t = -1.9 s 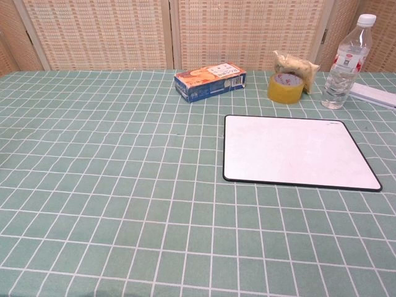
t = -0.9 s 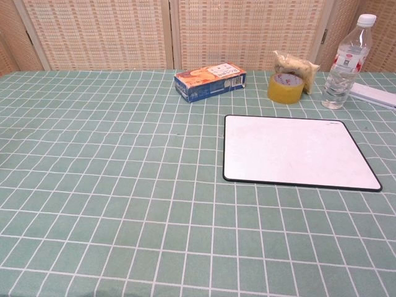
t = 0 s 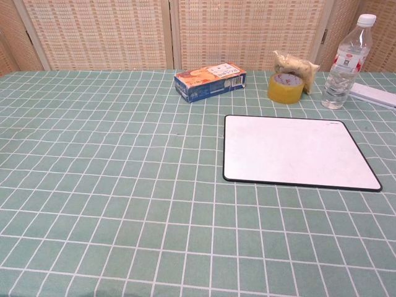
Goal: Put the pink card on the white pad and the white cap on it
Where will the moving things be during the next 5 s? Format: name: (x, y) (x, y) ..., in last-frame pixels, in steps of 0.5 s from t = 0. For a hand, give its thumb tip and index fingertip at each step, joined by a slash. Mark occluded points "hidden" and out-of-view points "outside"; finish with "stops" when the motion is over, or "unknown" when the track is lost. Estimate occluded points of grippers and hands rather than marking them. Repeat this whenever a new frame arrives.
pink patterned card: hidden hidden hidden hidden hidden hidden hidden hidden hidden (350, 116) (307, 130)
robot hand: outside outside outside outside outside outside outside outside outside (374, 128)/(361, 106) (328, 140)/(319, 121)

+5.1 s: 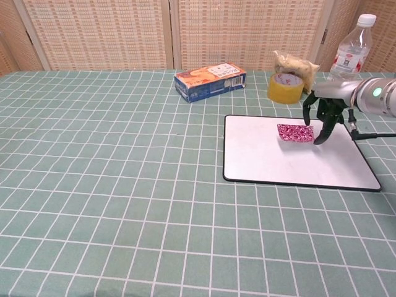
robot hand: (316, 143)/(308, 124) (331, 131)/(320, 109) outside outside outside outside outside outside outside outside outside

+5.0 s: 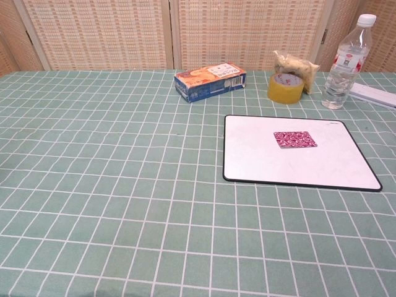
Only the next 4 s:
white round cap: hidden hidden hidden (346, 118) (307, 125) (299, 133) (298, 137) stops
robot hand: outside outside outside (345, 126)/(344, 113) (306, 134)/(305, 120) (300, 139)/(296, 124) (301, 140)/(293, 123) outside outside

